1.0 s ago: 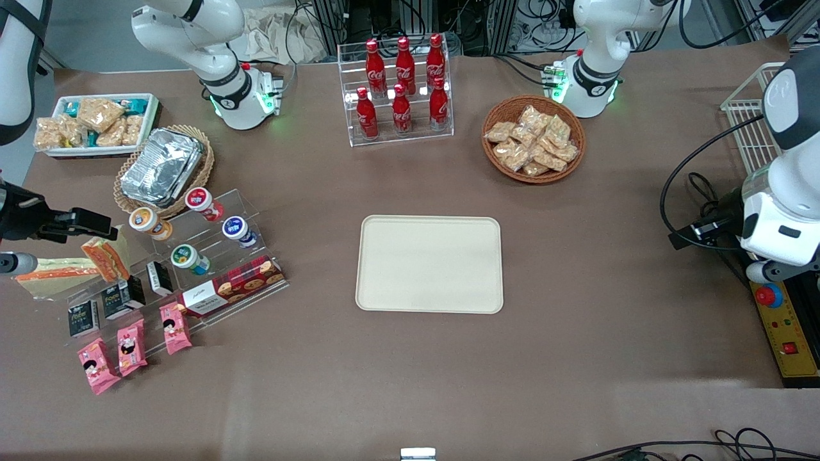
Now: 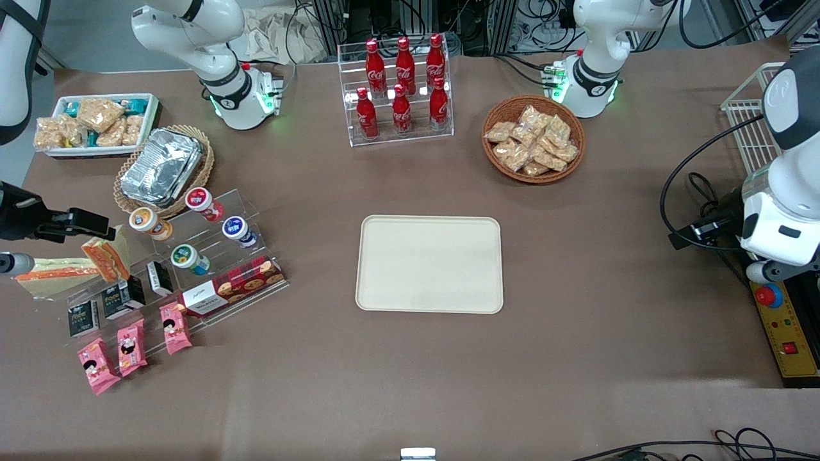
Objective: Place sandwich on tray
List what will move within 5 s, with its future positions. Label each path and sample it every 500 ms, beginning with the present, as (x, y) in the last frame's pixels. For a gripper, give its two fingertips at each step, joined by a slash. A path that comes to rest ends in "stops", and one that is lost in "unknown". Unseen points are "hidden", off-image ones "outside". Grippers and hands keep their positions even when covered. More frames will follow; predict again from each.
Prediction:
gripper: (66, 238)/(112, 235) (43, 234)/(88, 236) (19, 224)/(57, 239) (3, 215)/(33, 244) outside/(12, 265) (2, 252)/(21, 283) (10, 251)/(27, 281) (22, 258)/(38, 287) (26, 260)/(41, 290) (38, 267)/(49, 288) (35, 275)/(42, 287)

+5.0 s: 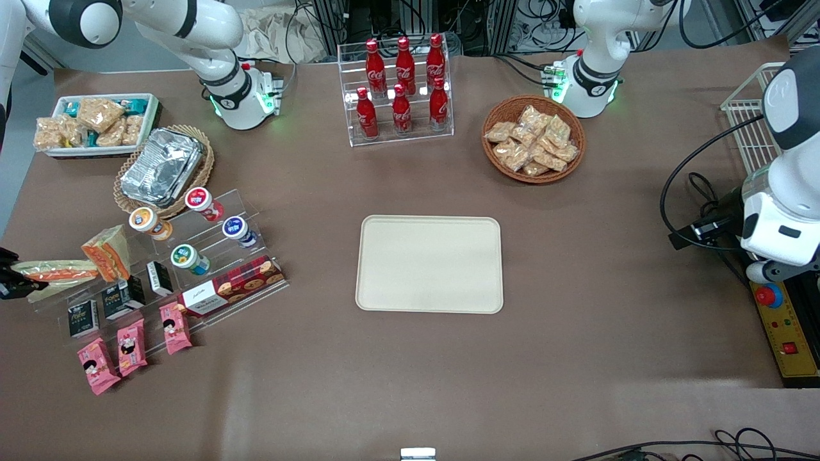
long triangular sandwich: (54, 275) (28, 275) (88, 273) (149, 271) (227, 267) (332, 260) (388, 265) (399, 267) (404, 277) stops
gripper: (37, 275)/(43, 287) (5, 277)/(14, 288) outside/(12, 280) (84, 279)/(101, 280) (223, 263)/(241, 255) (326, 250)/(339, 238) (380, 261)/(389, 248) (401, 273)/(404, 259) (410, 285)/(411, 272) (410, 293)/(412, 266) (378, 296)/(398, 264)

